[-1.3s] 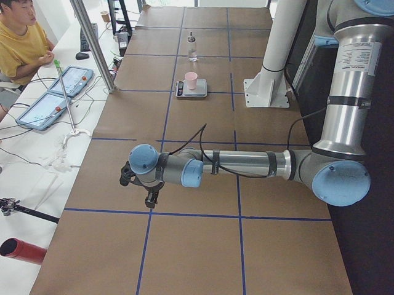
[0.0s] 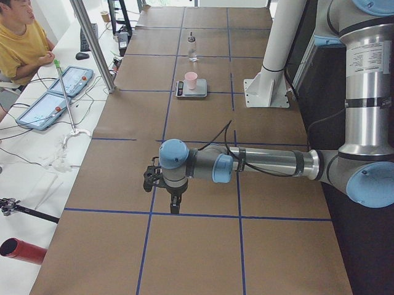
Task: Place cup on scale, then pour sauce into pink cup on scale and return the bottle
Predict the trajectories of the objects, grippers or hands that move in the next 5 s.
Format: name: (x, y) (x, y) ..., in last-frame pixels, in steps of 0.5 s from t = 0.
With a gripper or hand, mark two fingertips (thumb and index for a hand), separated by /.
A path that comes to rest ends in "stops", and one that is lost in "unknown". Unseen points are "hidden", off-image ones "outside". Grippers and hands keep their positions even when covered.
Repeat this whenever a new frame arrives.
human hand on the left: (50, 52)/(54, 55) (50, 52)/(54, 55) (50, 52)/(54, 55) (51, 52)/(54, 55) (51, 51)/(54, 54) (52, 49)/(56, 52) (53, 46)/(57, 49) stops
robot's left gripper: (177, 209)/(180, 188) (179, 208)/(181, 186) (171, 217)/(175, 196) (172, 218)/(175, 196) (171, 217)/(175, 196) (171, 213)/(175, 191) (170, 208)/(174, 187) (169, 207)/(173, 186) (167, 206)/(172, 185) (166, 203)/(171, 182) (166, 201)/(171, 180)
robot's right gripper: (192, 2)/outside (191, 1)/outside (191, 2)/outside (194, 4)/outside (194, 4)/outside (194, 5)/outside (195, 6)/(193, 1) (197, 7)/(195, 1) stops

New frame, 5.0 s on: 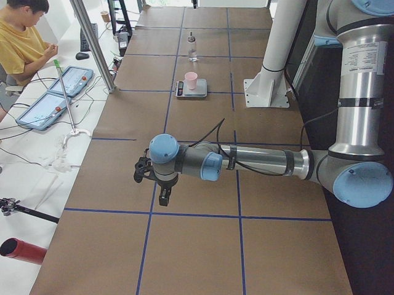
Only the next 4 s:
robot's left gripper: (166, 201)/(171, 180) (166, 201)/(171, 180) (165, 199)/(170, 178) (164, 199)/(170, 178) (165, 200)/(171, 179) (166, 202)/(171, 182) (165, 210)/(171, 189) stops

